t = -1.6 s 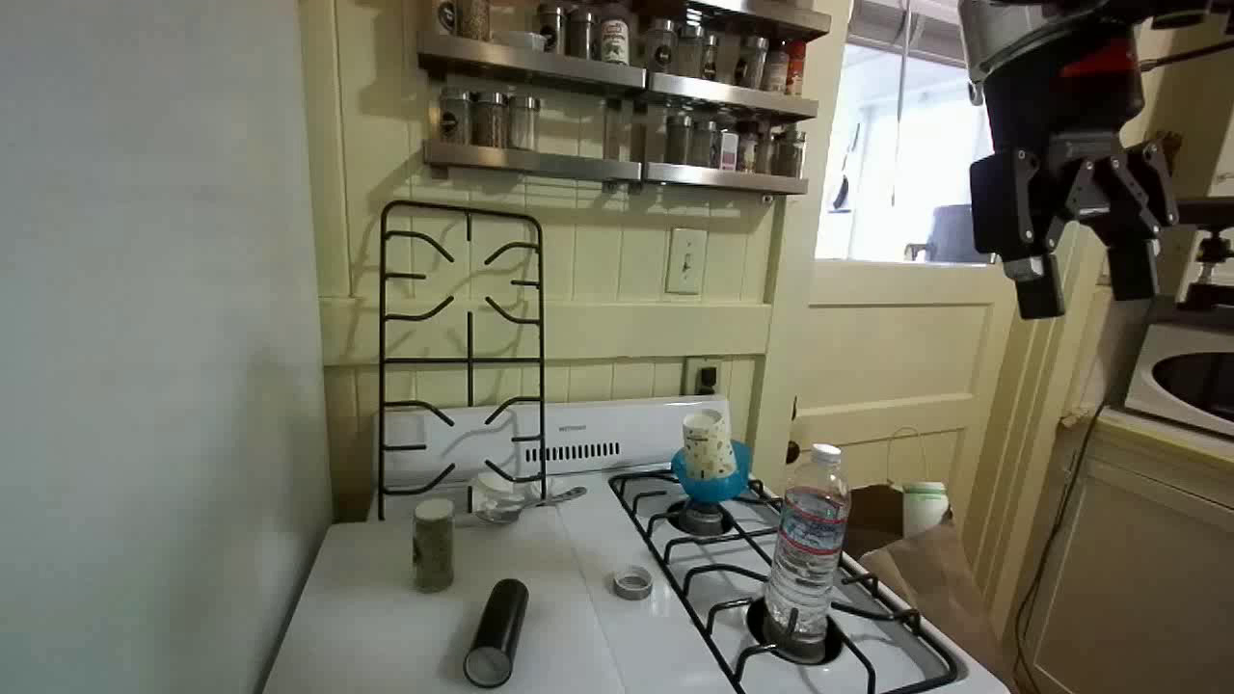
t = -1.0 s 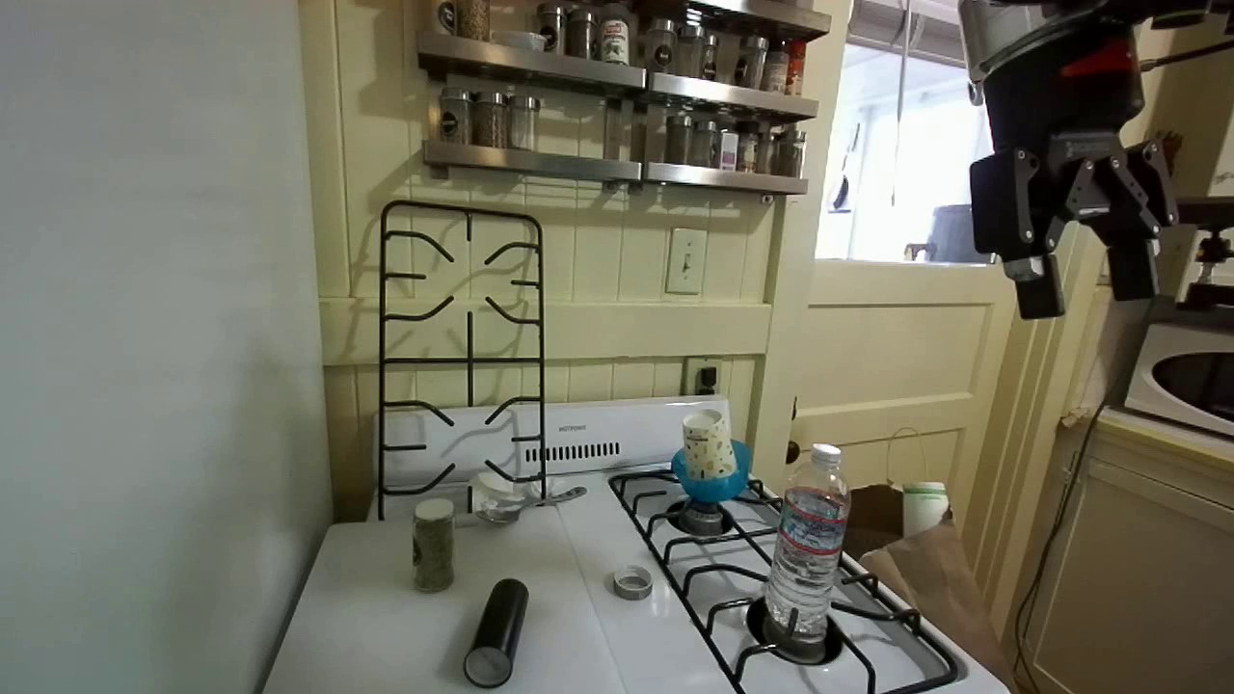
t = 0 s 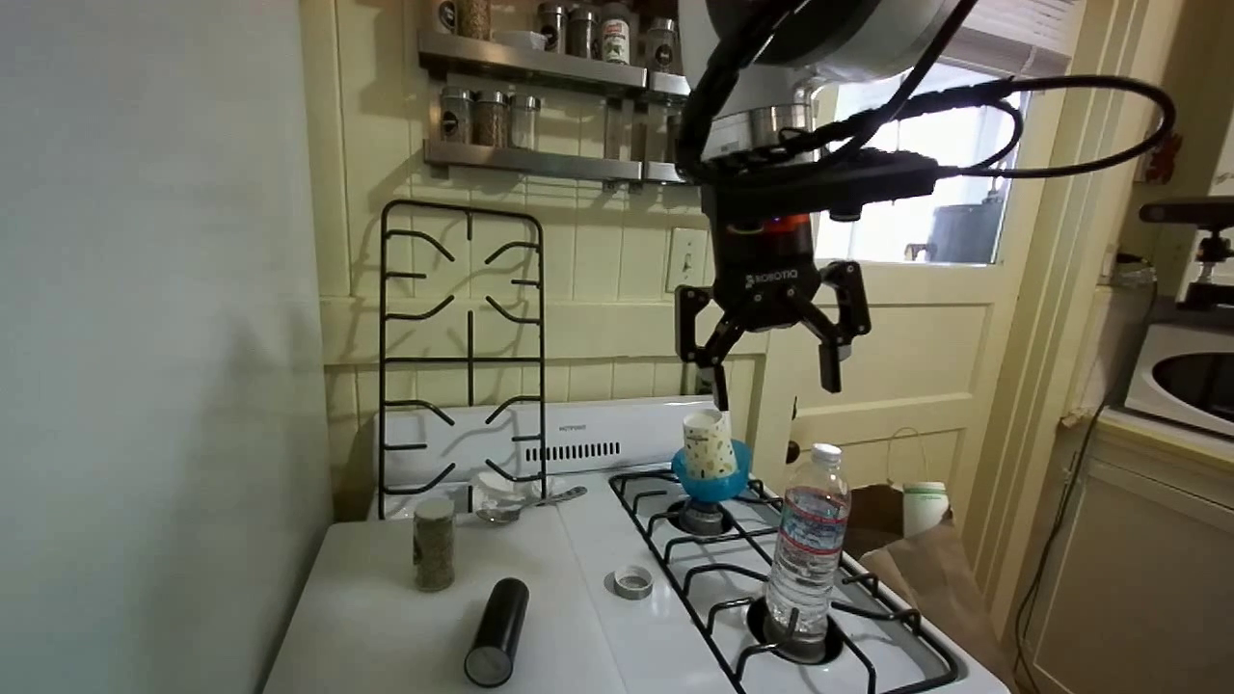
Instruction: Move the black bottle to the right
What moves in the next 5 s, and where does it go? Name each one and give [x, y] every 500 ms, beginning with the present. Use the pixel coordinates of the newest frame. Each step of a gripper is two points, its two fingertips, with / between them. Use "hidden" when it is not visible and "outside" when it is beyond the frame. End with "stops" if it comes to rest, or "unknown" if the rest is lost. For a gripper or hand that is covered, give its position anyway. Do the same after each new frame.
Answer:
black cylindrical bottle: [496, 632] [496, 632] [496, 632] [496, 632] [496, 632] [496, 632] [496, 632] [497, 630] [506, 621] [538, 592] [660, 502]
gripper: [828, 389]/[728, 407] [761, 387]/[668, 392] [580, 444]/[493, 411] [549, 586]/[458, 546] [561, 551]/[471, 530] [566, 581]/[471, 575] [571, 594]/[477, 597] [559, 598]/[469, 603] [533, 608]/[473, 613] [548, 576]/[507, 580] [683, 481]/[645, 486]

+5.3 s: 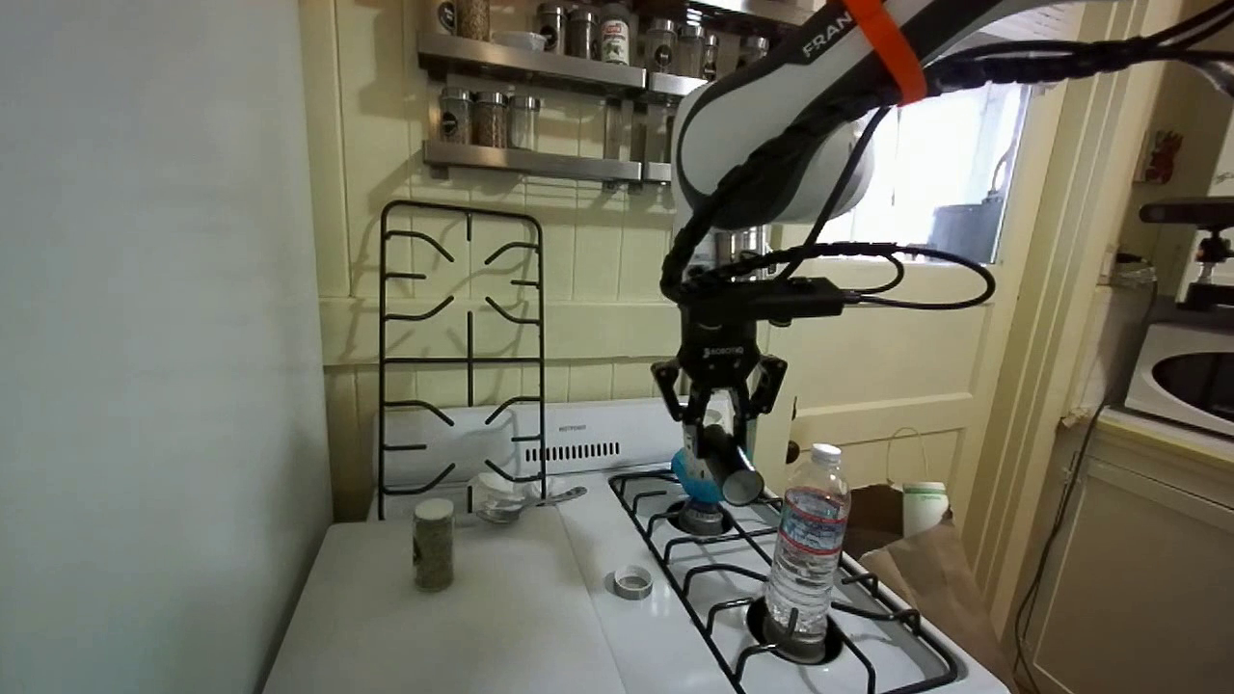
black cylindrical bottle: [729, 465] [751, 432] [761, 429] [773, 426] [856, 401] [914, 417] [830, 442] [777, 454] [735, 479] [763, 495] [787, 482]
gripper: [737, 450]/[702, 454] [761, 421]/[726, 422] [791, 415]/[754, 412] [793, 417]/[756, 412] [879, 388]/[839, 384] [961, 398]/[922, 407] [823, 427]/[792, 435] [777, 432]/[749, 440] [715, 465]/[690, 472] [761, 475]/[739, 482] [779, 458]/[755, 464]

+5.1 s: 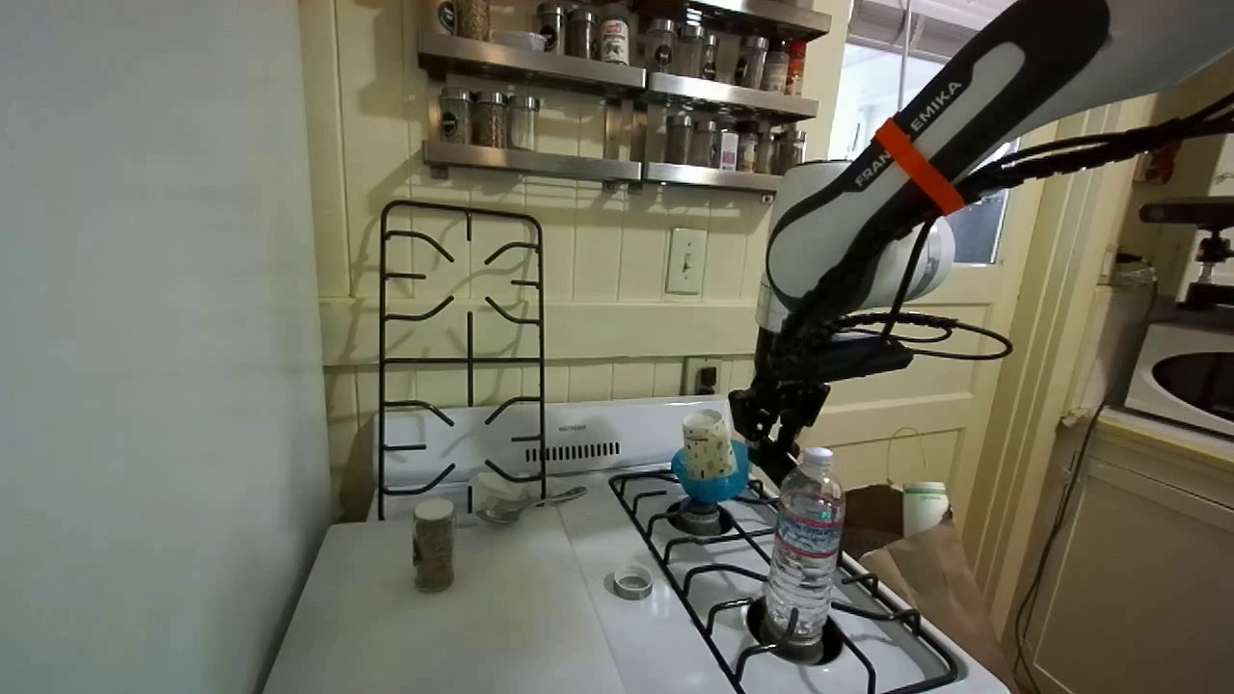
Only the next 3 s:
black cylindrical bottle: [791, 480] [793, 494] [802, 519] [813, 532] [801, 534] [796, 534] [791, 532]
gripper: [780, 455]/[756, 462] [768, 464]/[747, 474] [790, 504]/[770, 517] [808, 519]/[786, 532] [796, 510]/[772, 522] [795, 477]/[746, 501] [735, 394]/[682, 405]

